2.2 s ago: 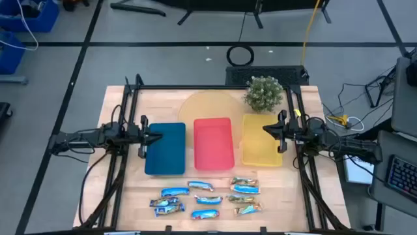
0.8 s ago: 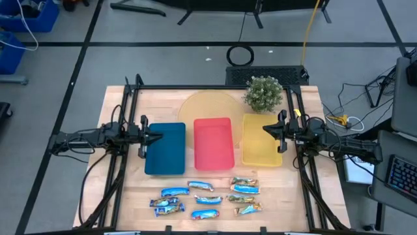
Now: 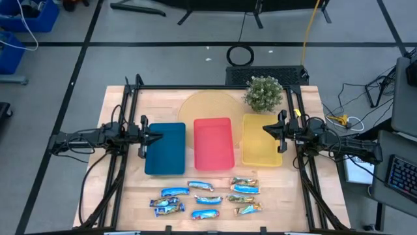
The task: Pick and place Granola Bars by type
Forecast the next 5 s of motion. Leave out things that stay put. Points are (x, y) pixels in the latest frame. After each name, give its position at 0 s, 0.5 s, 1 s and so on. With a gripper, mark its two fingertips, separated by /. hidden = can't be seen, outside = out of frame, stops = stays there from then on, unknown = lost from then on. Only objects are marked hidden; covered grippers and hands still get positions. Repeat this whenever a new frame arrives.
robot's left gripper: (164, 135)/(164, 137) (164, 135)/(164, 137) (164, 135)/(164, 137) (164, 135)/(164, 137) (164, 135)/(164, 137) (164, 135)/(164, 136) (163, 139)/(162, 140) (169, 141)/(169, 142) (180, 160)/(180, 164) (184, 182)/(183, 195) (182, 186)/(183, 200)

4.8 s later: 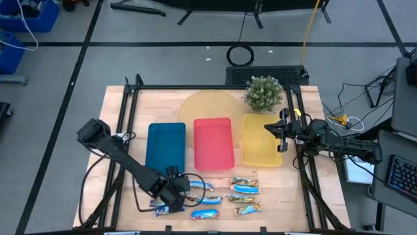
light blue granola bar: (175, 191) hidden hidden hidden (173, 187) hidden hidden hidden (169, 155) stops
robot's left gripper: (183, 184)/(185, 197) (183, 186)/(184, 199) (184, 186)/(184, 198) (183, 192)/(182, 196) (183, 184)/(182, 186) (170, 149)/(170, 151) (174, 151)/(174, 153) (176, 153)/(176, 157) (173, 146)/(172, 154) (169, 143)/(169, 143) (166, 147)/(166, 147)

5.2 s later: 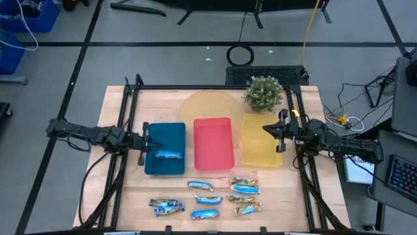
green granola bar: (248, 209) (248, 209) hidden hidden hidden hidden hidden hidden hidden (247, 183) (258, 154)
robot's right gripper: (262, 129)/(262, 129) (259, 131)/(259, 131) (253, 141)/(253, 141) (245, 171)/(245, 171) (241, 204)/(240, 201) (242, 218)/(238, 209) (243, 217)/(239, 209) (245, 216)/(242, 208) (239, 213)/(239, 212) (240, 186)/(240, 185) (256, 152)/(256, 152)

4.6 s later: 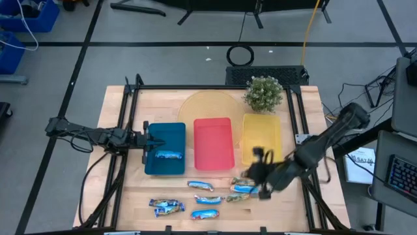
green granola bar: (249, 174) (260, 149) (266, 143) (265, 138) hidden hidden hidden (263, 148) stops
robot's left gripper: (166, 142)/(166, 144) (166, 142)/(166, 144) (166, 142)/(166, 144) (166, 142)/(166, 144) (166, 142)/(166, 144) (166, 142)/(166, 144) (166, 143)/(166, 144) (166, 143)/(166, 144) (166, 140)/(166, 142) (166, 137)/(166, 139) (169, 133)/(169, 135)
robot's right gripper: (243, 175)/(243, 173) (256, 150)/(257, 149) (262, 144)/(262, 143) (264, 137)/(264, 136) (258, 135)/(259, 134) (251, 142)/(252, 142) (257, 145)/(258, 143) (259, 137)/(260, 132) (256, 134)/(256, 134) (254, 139)/(254, 139) (254, 139)/(254, 139)

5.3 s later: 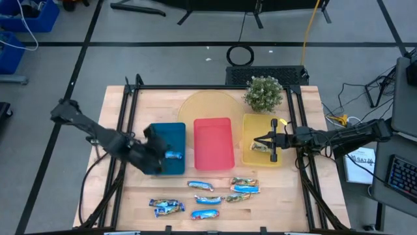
dark blue granola bar: (164, 203) (164, 203) (164, 203) hidden hidden hidden hidden (160, 183) (161, 162) (160, 155) (162, 140)
robot's left gripper: (173, 148)/(173, 149) (171, 187)/(171, 190) (164, 194)/(165, 208) (168, 192)/(169, 206) (171, 193)/(172, 205) (173, 197)/(173, 204) (173, 201)/(173, 203) (168, 180)/(167, 183) (168, 162)/(167, 163) (166, 153)/(165, 154) (170, 137)/(170, 138)

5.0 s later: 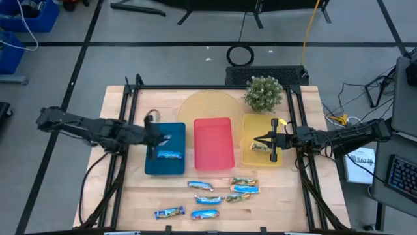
dark blue granola bar: (162, 140) hidden (167, 146) stops
robot's left gripper: (170, 137)/(170, 138) (173, 141)/(174, 143) (174, 144)/(174, 146) (173, 142)/(172, 148) (168, 139)/(168, 139) (167, 139)/(167, 139) (167, 141)/(167, 142) (168, 143)/(168, 144) (168, 140)/(168, 140) stops
robot's right gripper: (254, 138)/(254, 138) (254, 138)/(254, 138) (254, 138)/(254, 138) (254, 138)/(254, 138) (254, 138)/(254, 138) (254, 138)/(254, 138) (254, 138)/(254, 138) (247, 142)/(247, 142) (235, 170)/(235, 170) (232, 192)/(231, 189) (238, 205)/(235, 196)

